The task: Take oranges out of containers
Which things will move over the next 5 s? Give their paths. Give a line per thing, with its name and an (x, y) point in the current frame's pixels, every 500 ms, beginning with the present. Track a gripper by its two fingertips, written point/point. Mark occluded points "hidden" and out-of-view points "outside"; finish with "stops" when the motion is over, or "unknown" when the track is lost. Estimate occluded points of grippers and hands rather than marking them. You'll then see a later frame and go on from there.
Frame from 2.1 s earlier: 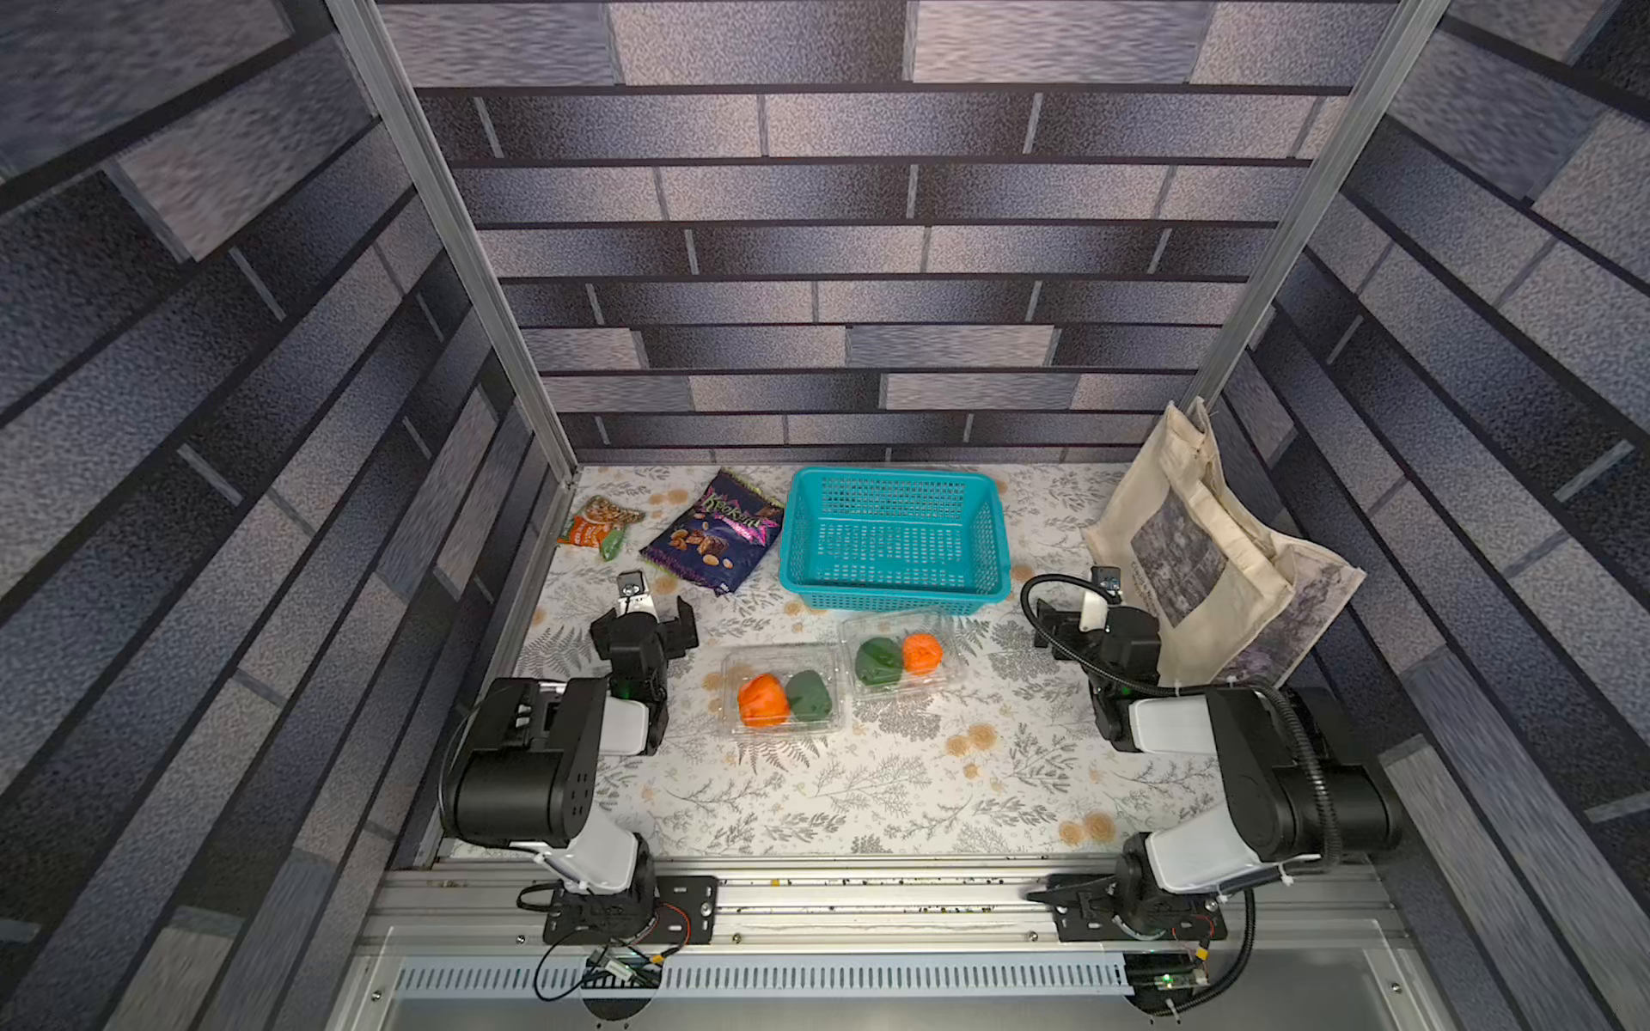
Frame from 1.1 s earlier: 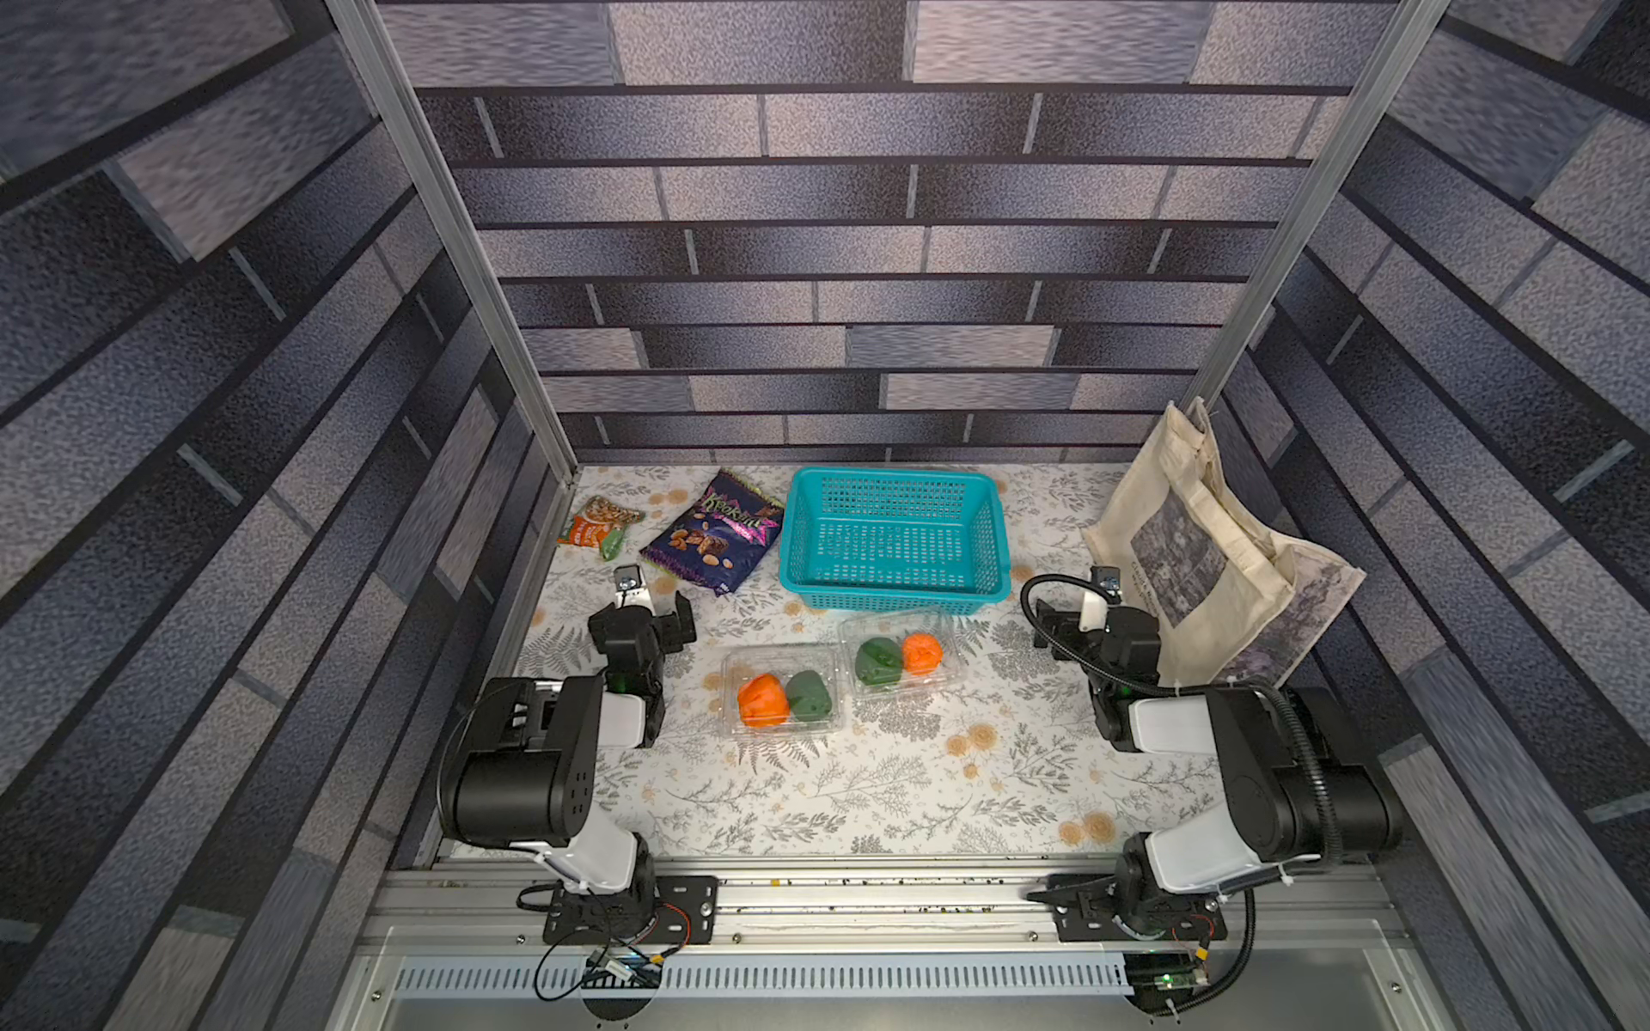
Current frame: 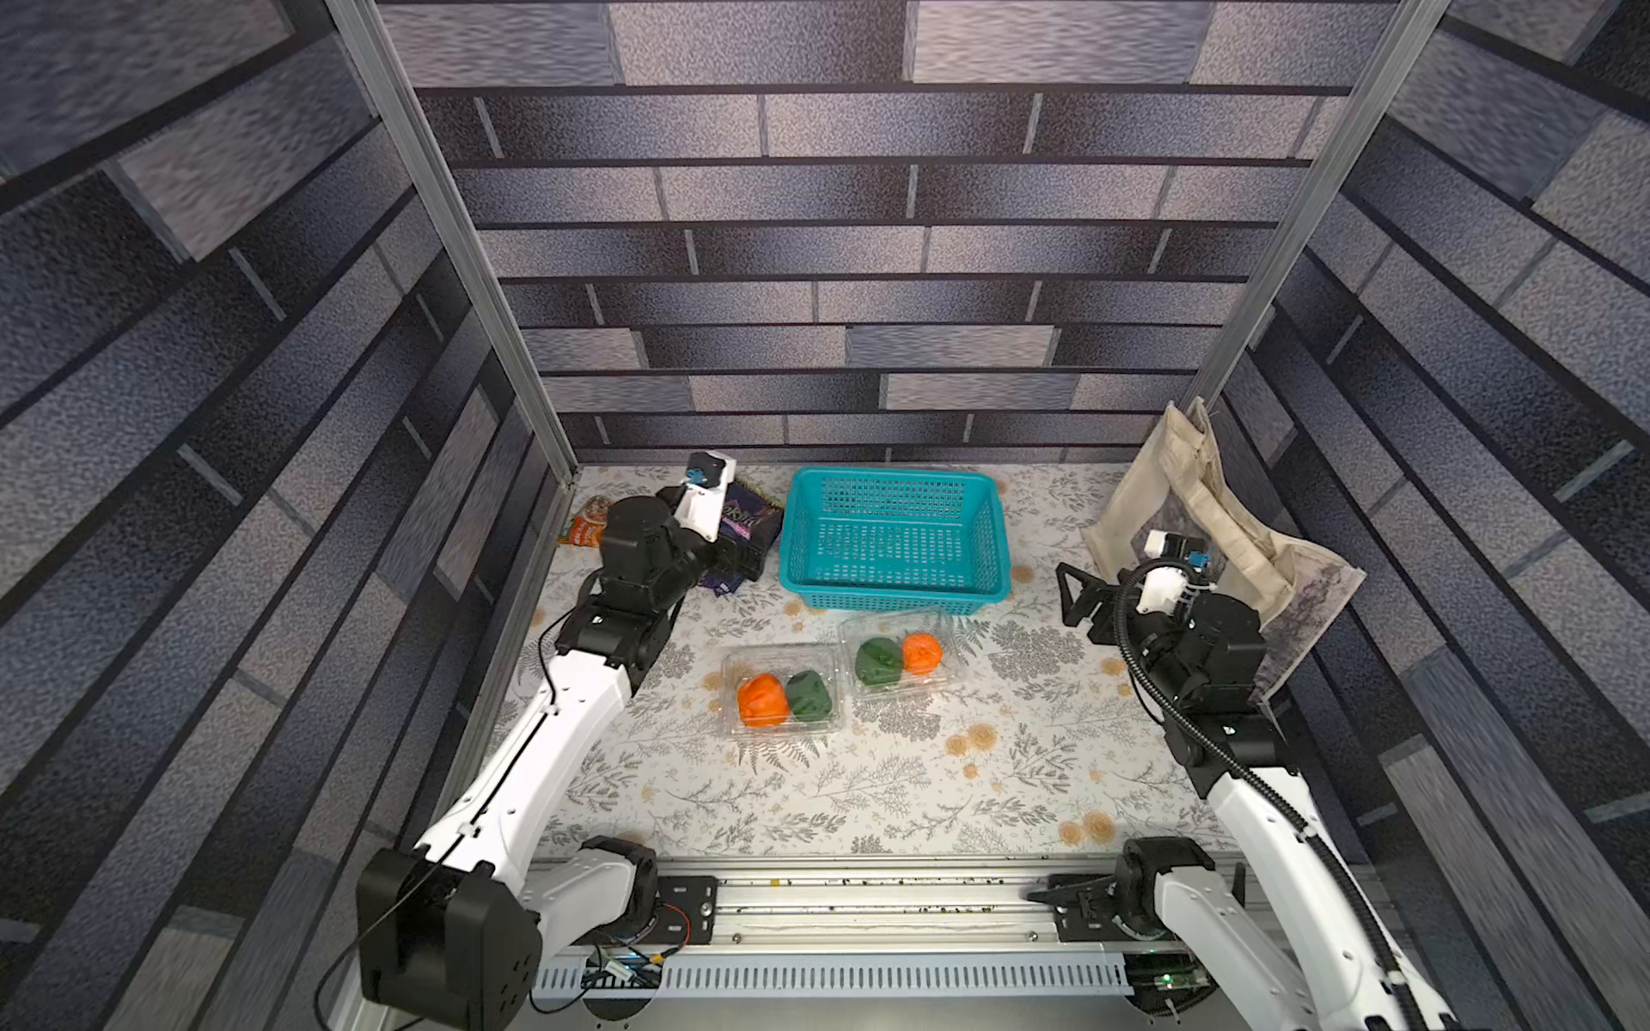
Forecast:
clear plastic clamshell container: (784, 691) (784, 691) (784, 691) (784, 691) (784, 691) (766, 684) (749, 678) stops
large orange: (763, 699) (763, 699) (763, 699) (763, 699) (763, 699) (750, 696) (737, 693) stops
green citrus fruit: (807, 696) (807, 696) (807, 696) (807, 696) (807, 696) (784, 680) (761, 665) (744, 653) (754, 656) stops
left gripper: (722, 541)/(768, 541) (746, 621)/(785, 619) (746, 640)/(780, 644) (740, 645)/(769, 657) (735, 650)/(758, 670) (725, 660)/(751, 679) (714, 670)/(743, 689) (709, 671)/(739, 689) (722, 638)/(749, 655) (732, 620)/(754, 639) (739, 623)/(751, 650)
right gripper: (1065, 613)/(1062, 567) (936, 682)/(970, 659) (881, 697)/(915, 675) (844, 698)/(870, 671) (807, 699)/(825, 668) (777, 673)/(798, 645) (746, 647)/(772, 623) (729, 623)/(758, 603) (767, 607)/(795, 590) (789, 619)/(814, 605) (789, 672)/(806, 661)

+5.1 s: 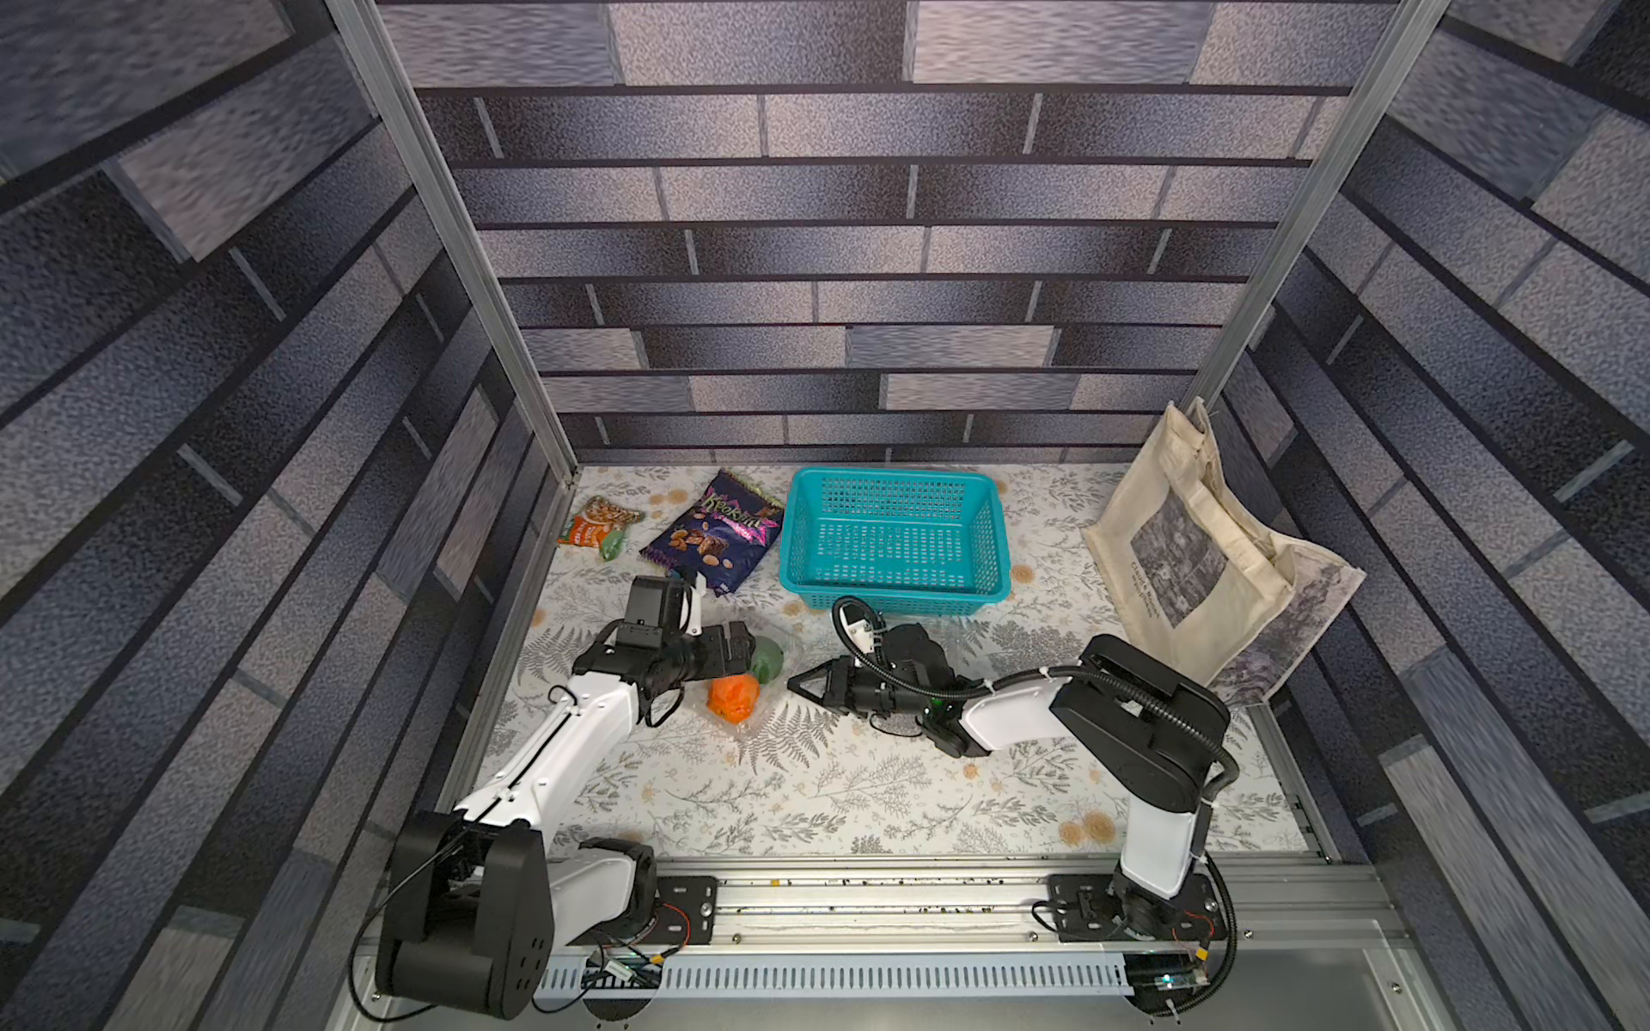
left gripper: (740, 624)/(750, 652) (745, 637)/(758, 660) (749, 637)/(762, 666) (752, 637)/(764, 667) (758, 635)/(768, 664) (766, 631)/(774, 662) (766, 631)/(774, 665) (770, 631)/(777, 665) (772, 633)/(778, 666) (762, 633)/(770, 666) (739, 616)/(746, 654)
right gripper: (789, 683)/(804, 673) (784, 709)/(797, 699) (784, 704)/(795, 696) (781, 701)/(792, 693) (782, 698)/(792, 690) (784, 691)/(794, 683) (786, 680)/(794, 675) (786, 679)/(794, 673) (784, 679)/(792, 674) (780, 676)/(787, 671) (755, 658)/(766, 650)

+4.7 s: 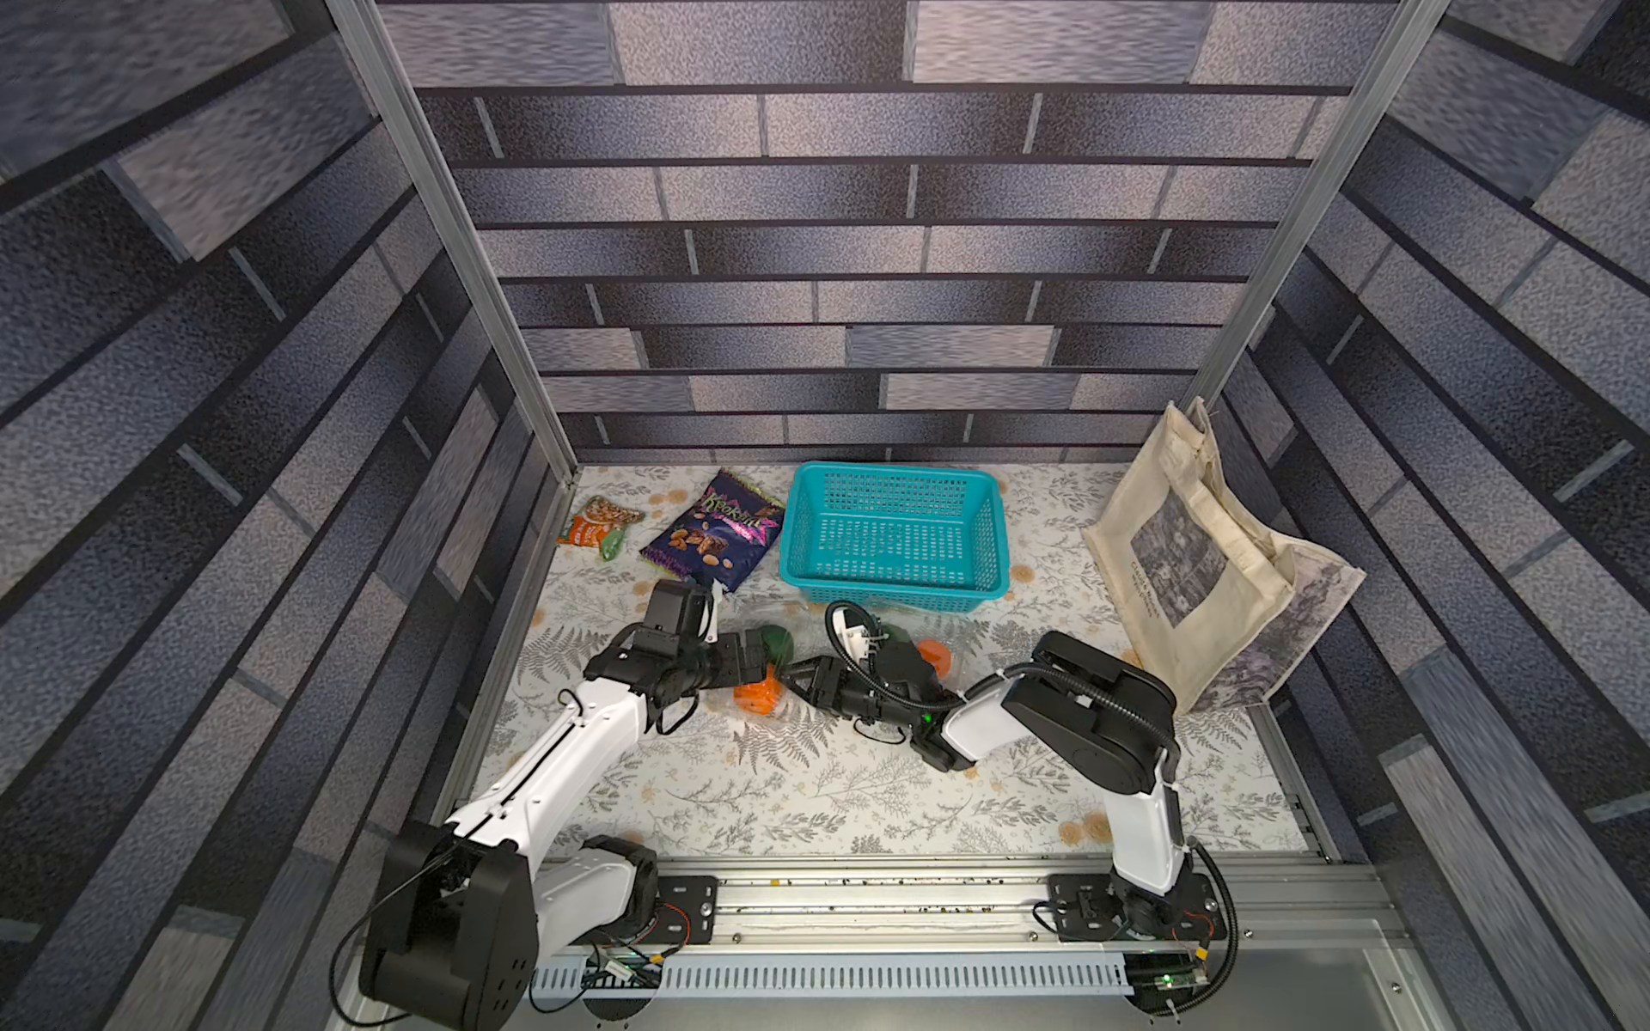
large orange: (758, 688) (762, 688) (763, 688) (763, 688) (761, 688) (758, 688) (753, 688) (753, 686) (755, 663) (799, 595) (857, 563)
left gripper: (758, 631)/(766, 665) (727, 606)/(733, 647) (706, 594)/(711, 639) (718, 608)/(732, 639) (712, 618)/(731, 643) stops
right gripper: (779, 675)/(786, 670) (740, 646)/(753, 637) (720, 641)/(737, 629) (768, 662)/(761, 635) (773, 706)/(751, 664) (755, 722)/(732, 675) (765, 713)/(733, 667) (770, 710)/(737, 663) (781, 688)/(746, 642) (823, 623)/(789, 575) (853, 573)/(840, 537)

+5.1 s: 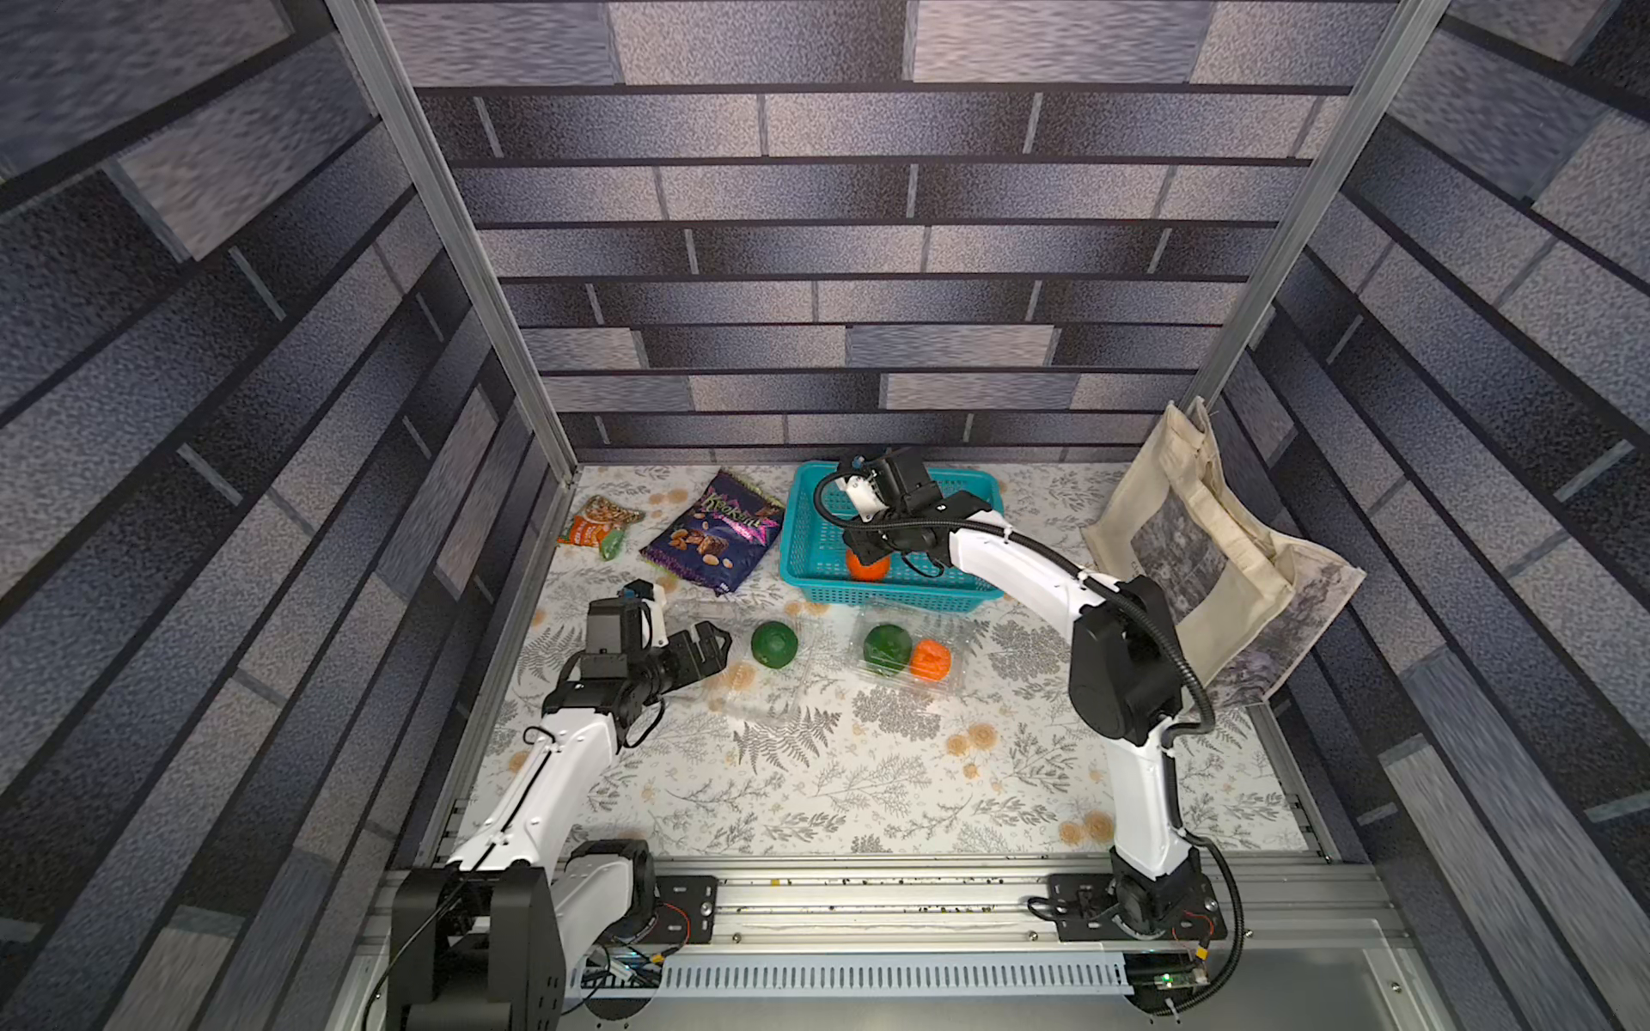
large orange: (869, 559) hidden hidden (911, 551) (916, 547) (917, 548) (918, 549) hidden (918, 549) stops
green citrus fruit: (774, 644) (774, 644) (774, 644) (771, 646) (768, 650) (768, 651) (768, 652) (797, 551) (835, 537) (838, 554) (836, 557)
left gripper: (706, 621)/(730, 642) (706, 621)/(730, 642) (706, 621)/(730, 642) (706, 621)/(730, 642) (706, 621)/(730, 642) (706, 621)/(730, 642) (706, 621)/(730, 642) (706, 619)/(732, 639) (711, 623)/(737, 641) (750, 610)/(766, 631) (843, 611)/(853, 633)
right gripper: (858, 564)/(851, 531) (836, 604)/(818, 567) (803, 652)/(777, 614) (779, 685)/(747, 645) (771, 689)/(739, 649) (772, 686)/(742, 647) (774, 683)/(745, 644) (814, 582)/(781, 536) (838, 561)/(818, 524) (856, 573)/(838, 534) (968, 648)/(957, 614)

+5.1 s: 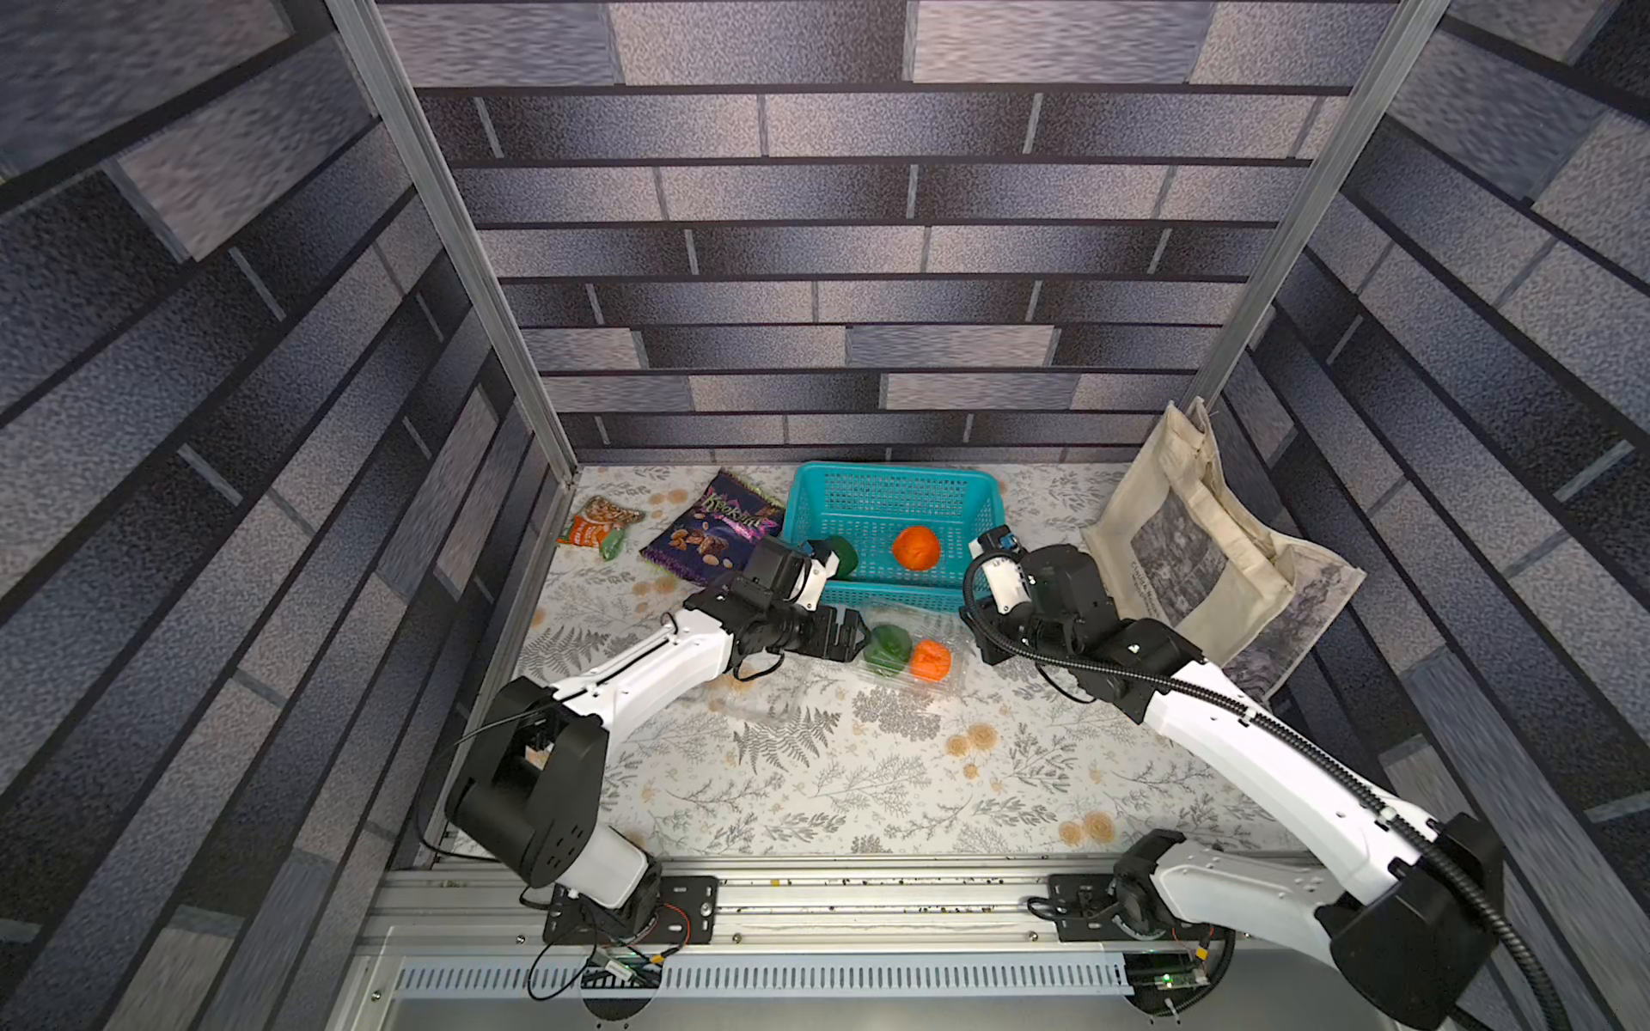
clear plastic clamshell container: (907, 650) (910, 650) (901, 652) (907, 660) (925, 665) (925, 665) (921, 665) (905, 666) (883, 674) stops
small orange: (931, 660) (931, 660) (919, 660) (925, 660) (944, 658) (943, 655) (934, 653) (902, 645) (879, 651) (876, 654) (890, 659)
green citrus fruit: (887, 650) (889, 650) (879, 653) (886, 665) (910, 677) (910, 681) (908, 683) (907, 684) (886, 690) stops
left gripper: (856, 611)/(866, 634) (873, 613)/(879, 641) (885, 631)/(892, 660) (906, 673)/(912, 703) (929, 676)/(931, 708) (920, 622)/(907, 660) (929, 647)/(918, 686) (917, 684)/(901, 726) (890, 690)/(872, 735) (874, 665)/(859, 711) (890, 657)/(877, 702)
right gripper: (985, 660)/(974, 626) (974, 690)/(970, 654) (957, 683)/(953, 648) (947, 664)/(944, 631) (955, 667)/(950, 635) (984, 695)/(981, 659) (971, 707)/(969, 668) (947, 694)/(946, 658) (931, 702)/(927, 664) (933, 712)/(929, 675) (941, 705)/(945, 681)

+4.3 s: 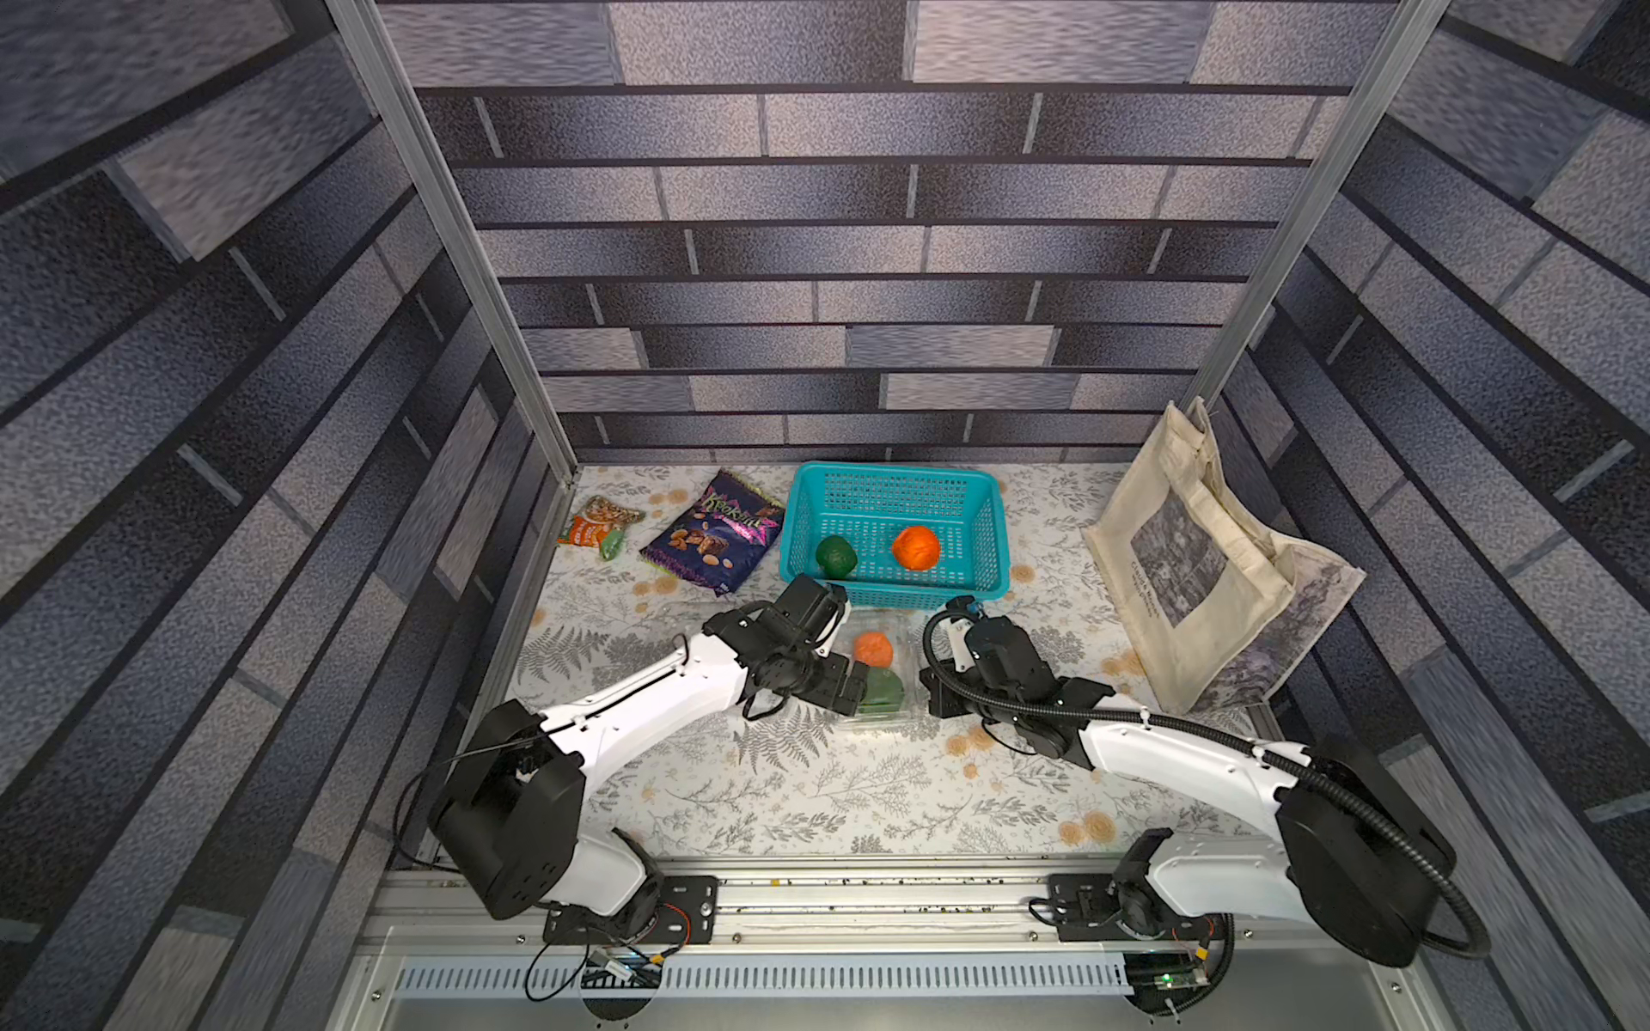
small orange: (871, 652) (885, 657) (899, 662) (906, 665) (902, 665) (900, 665) (901, 666) stops
left gripper: (869, 668)/(853, 714) (885, 660)/(871, 705) (901, 652)/(889, 696) (912, 647)/(900, 690) stops
right gripper: (931, 714)/(923, 673) (939, 707)/(940, 679) (947, 700)/(957, 685) (949, 697)/(964, 689) stops

